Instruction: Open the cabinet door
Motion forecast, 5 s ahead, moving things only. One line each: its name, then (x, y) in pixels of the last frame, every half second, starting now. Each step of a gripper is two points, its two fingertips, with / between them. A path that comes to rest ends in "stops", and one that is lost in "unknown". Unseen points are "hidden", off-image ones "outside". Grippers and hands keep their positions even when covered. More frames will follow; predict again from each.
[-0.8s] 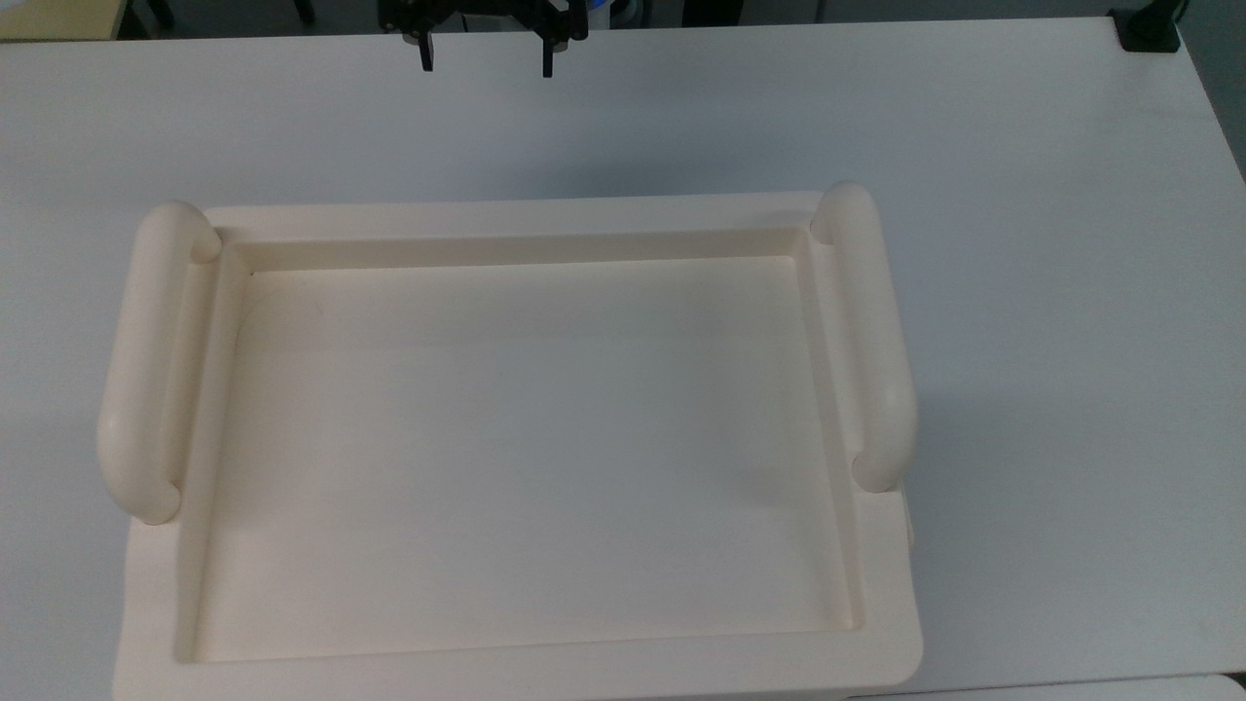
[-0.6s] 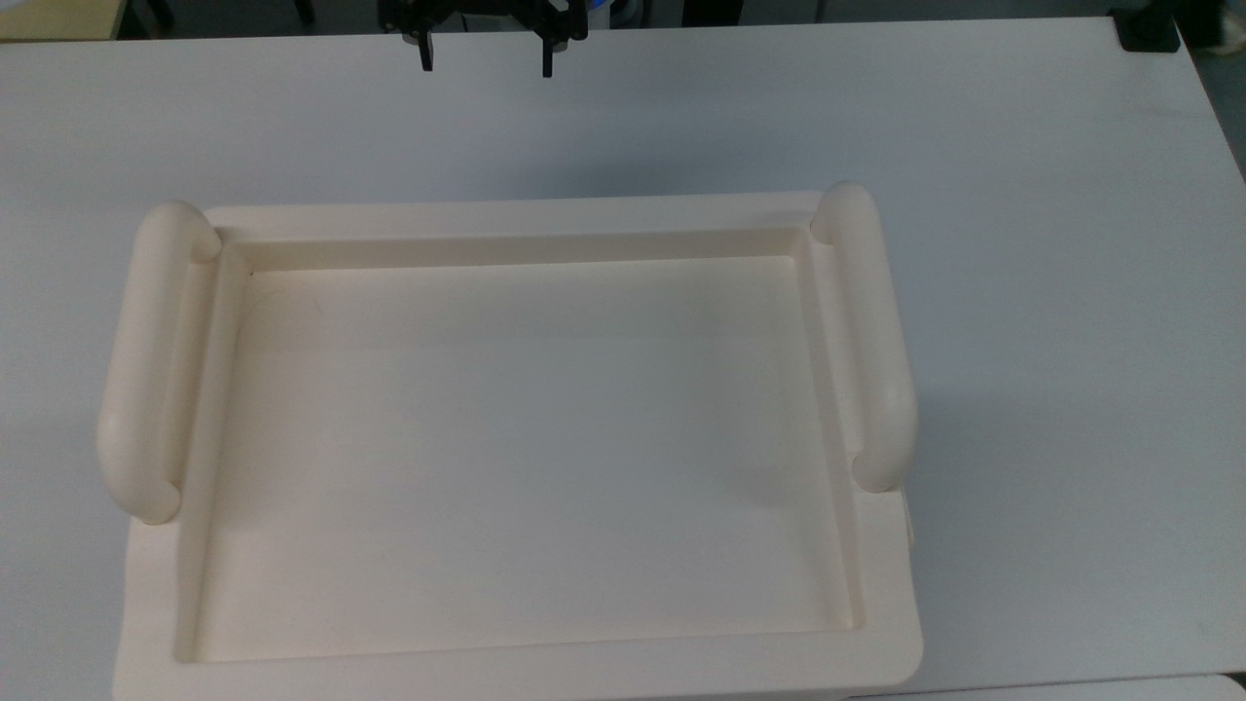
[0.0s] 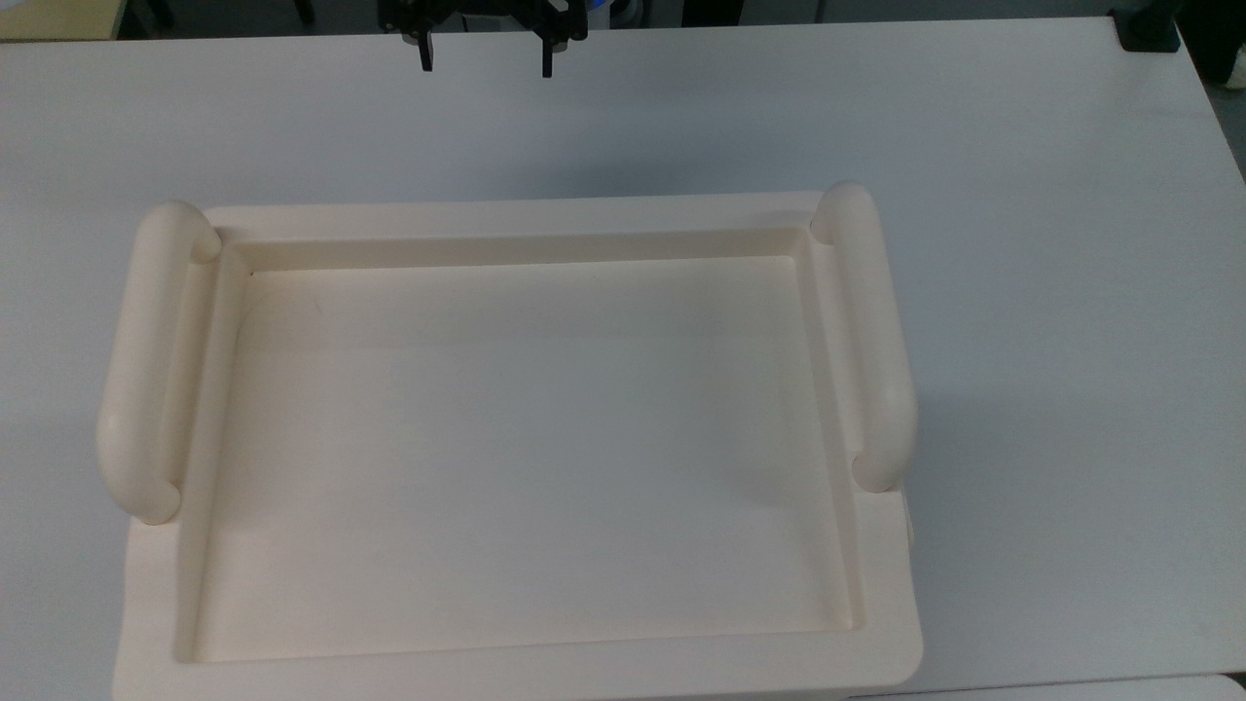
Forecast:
cream cabinet door: hidden hidden hidden hidden hidden hidden hidden hidden (522, 238) (500, 215) (474, 192)
gripper: (438, 66)/(546, 71) (478, 103)/(588, 101) (568, 173)/(692, 163) (596, 236)/(729, 234) (639, 262)/(752, 262) (653, 280)/(751, 280) (682, 287)/(728, 287) (700, 283)/(723, 283) (663, 210)/(692, 212) (562, 111)/(668, 125) outside

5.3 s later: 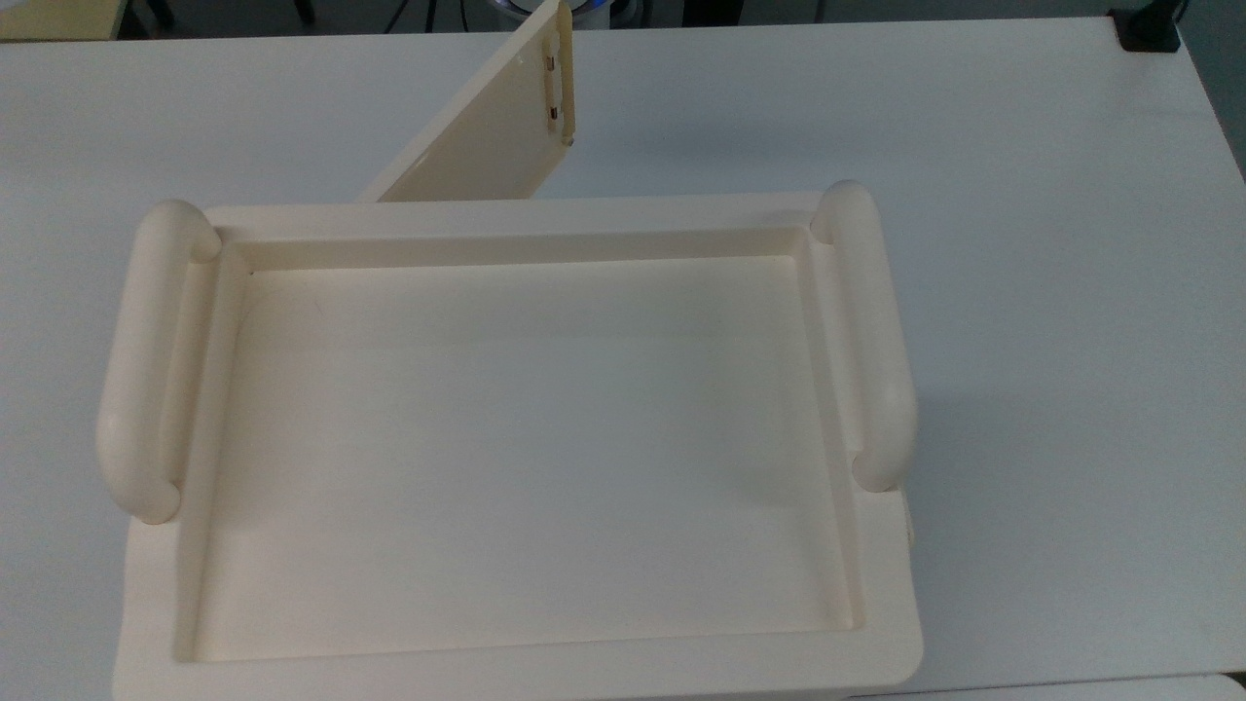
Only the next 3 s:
cream cabinet door: (460, 181) (448, 174) (397, 165) (312, 151) (332, 150) stops
gripper: outside outside (502, 72)/(628, 75) (417, 103)/(536, 111) (437, 129)/(546, 128) (427, 121)/(536, 121) (429, 114)/(537, 120)

